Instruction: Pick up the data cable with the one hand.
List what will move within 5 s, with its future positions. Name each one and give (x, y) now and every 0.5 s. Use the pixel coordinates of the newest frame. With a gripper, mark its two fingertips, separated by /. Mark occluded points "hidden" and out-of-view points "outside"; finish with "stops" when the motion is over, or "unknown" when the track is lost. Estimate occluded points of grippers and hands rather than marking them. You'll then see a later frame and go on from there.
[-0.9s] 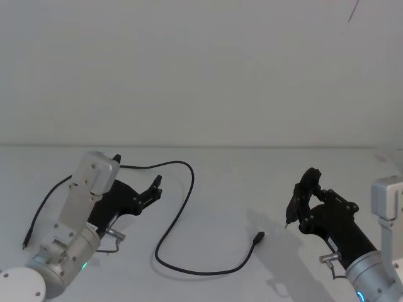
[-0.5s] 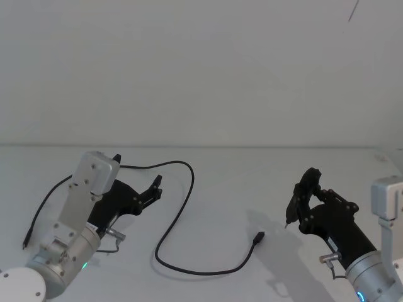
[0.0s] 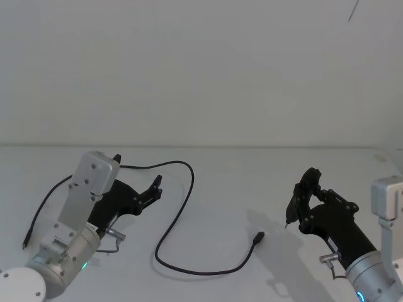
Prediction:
black data cable: (149, 213) (149, 213) (149, 213) (149, 213) (149, 213) (149, 213) (149, 213) (149, 212) (147, 212) (143, 209) (139, 208)
robot's left gripper: (121, 154)/(161, 175) (125, 155)/(163, 178) (144, 172)/(179, 199) (164, 202)/(193, 236) (193, 234)/(216, 278) (201, 243)/(224, 287) (204, 240)/(231, 278) (204, 244)/(232, 279) (207, 248)/(229, 276) (213, 256)/(222, 268) (215, 261)/(217, 264)

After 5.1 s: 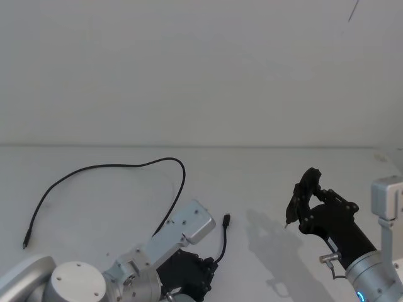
black data cable: (139, 208) (140, 208) (143, 211) (145, 214) stops
black electric screwdriver: (302, 196) (303, 194) (304, 187) (306, 180) (307, 173) (297, 181) (290, 188) (286, 186) (284, 185) stops
robot's left gripper: (215, 261)/(217, 264) (219, 261)/(221, 264) (223, 269)/(225, 273) (222, 276)/(223, 279) (220, 278)/(221, 282) stops
robot's right gripper: (299, 184)/(311, 181) (299, 182)/(311, 179) (299, 176)/(310, 172) (302, 164)/(313, 160) (304, 159)/(314, 155) (293, 167)/(303, 164) (286, 174)/(295, 171) (281, 174)/(290, 170) (278, 174)/(287, 170) stops

